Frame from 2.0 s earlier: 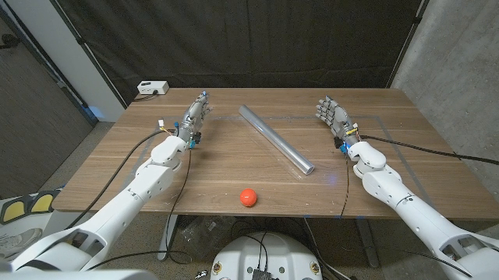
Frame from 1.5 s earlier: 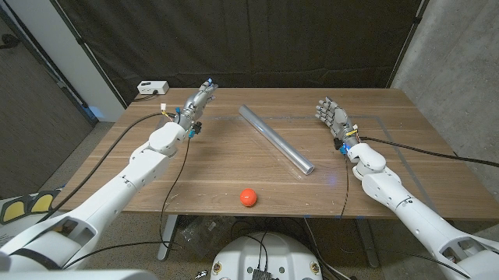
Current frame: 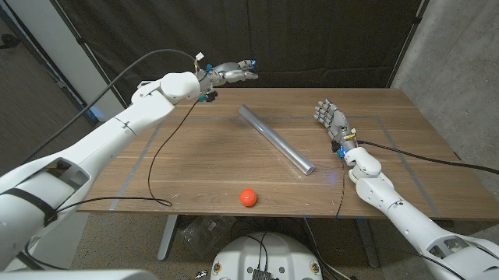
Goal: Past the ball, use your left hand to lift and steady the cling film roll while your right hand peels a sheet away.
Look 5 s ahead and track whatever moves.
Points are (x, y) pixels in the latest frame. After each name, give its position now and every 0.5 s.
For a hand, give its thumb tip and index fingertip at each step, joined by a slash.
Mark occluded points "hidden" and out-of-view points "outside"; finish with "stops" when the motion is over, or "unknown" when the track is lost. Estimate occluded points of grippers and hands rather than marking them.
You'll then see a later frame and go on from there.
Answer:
left robot hand: (258, 76)/(254, 62) (267, 87)/(267, 72) (272, 98)/(277, 82) (269, 107)/(282, 89) (268, 116)/(283, 99) (267, 122)/(286, 105) (266, 128)/(287, 115) (264, 134)/(284, 121) (263, 139)/(281, 128) (263, 143)/(280, 133) (264, 145)/(281, 135)

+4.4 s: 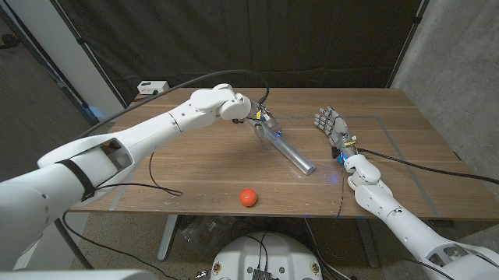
cling film roll: (276, 139) (277, 139) (275, 140) (274, 141) (274, 141) (273, 137) (273, 124) (271, 109) (266, 93) (260, 85) (259, 86)
left robot hand: (263, 142)/(280, 133) (263, 145)/(281, 134) (265, 146)/(279, 135) (266, 146)/(278, 136) (265, 144)/(276, 135) (265, 141)/(273, 130) (267, 131)/(271, 117) (269, 114)/(270, 102) (269, 97)/(265, 88) (264, 85)/(260, 82) (261, 82)/(263, 82)
right robot hand: (328, 106)/(320, 109) (328, 105)/(319, 109) (327, 104)/(318, 108) (326, 102)/(317, 107) (325, 101)/(316, 107) (324, 101)/(316, 106) (324, 100)/(316, 106) (324, 99)/(316, 104) stops

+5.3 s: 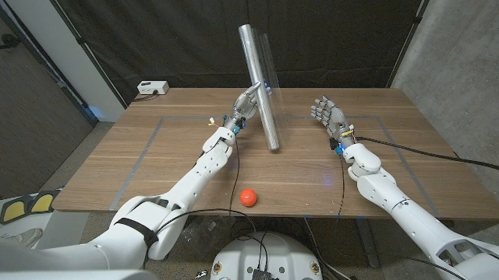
cling film roll: (260, 88) (265, 80) (267, 86) (267, 82) (268, 76) (268, 78) (264, 88) (265, 92) stops
left robot hand: (260, 82)/(266, 83) (264, 76)/(271, 75) (266, 79)/(272, 78) (264, 75)/(271, 73) (262, 69)/(271, 65) (260, 69)/(271, 66) (259, 69)/(271, 65) (261, 70)/(271, 66) (263, 70)/(271, 67) stops
right robot hand: (324, 96)/(315, 100) (324, 96)/(315, 100) (324, 95)/(315, 100) (324, 95)/(315, 100) (322, 95)/(314, 99) (321, 93)/(313, 98) (320, 93)/(313, 97) (320, 93)/(312, 97) (322, 85)/(308, 98) (314, 80)/(300, 100) (305, 74)/(290, 98)

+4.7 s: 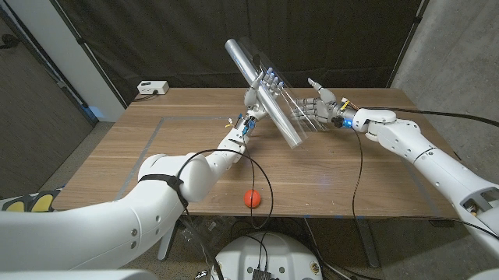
right robot hand: (309, 79)/(296, 101) (302, 71)/(286, 96) (296, 65)/(283, 90) (291, 66)/(281, 86) (287, 70)/(278, 83) (289, 83)/(284, 89) (288, 89)/(285, 90) (283, 84)/(281, 86) (285, 77)/(284, 79) (289, 71)/(288, 73) (290, 66)/(289, 68)

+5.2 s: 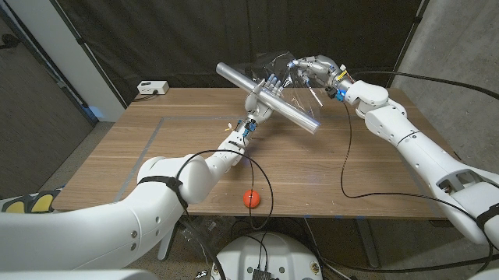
cling film roll: (267, 98) (268, 96) (266, 97) (266, 99) (265, 99) (265, 99) (265, 99) (264, 104) (262, 115) (254, 130) (250, 131)
left robot hand: (264, 79)/(273, 75) (261, 79)/(274, 74) (258, 78)/(273, 75) (255, 79)/(272, 76) (254, 79)/(271, 77) (253, 79)/(271, 77) (253, 79)/(270, 78) (252, 79)/(269, 78) (251, 79)/(269, 79) (251, 79)/(267, 79) (243, 79)/(259, 77)
right robot hand: (290, 64)/(288, 65) (290, 60)/(288, 61) (292, 54)/(289, 57) (293, 48)/(291, 51) (294, 43)/(292, 46) (296, 38)/(293, 40) (297, 35)/(294, 37) (300, 25)/(294, 33) (304, 12)/(294, 27) (301, 12)/(289, 25) (298, 9)/(286, 21)

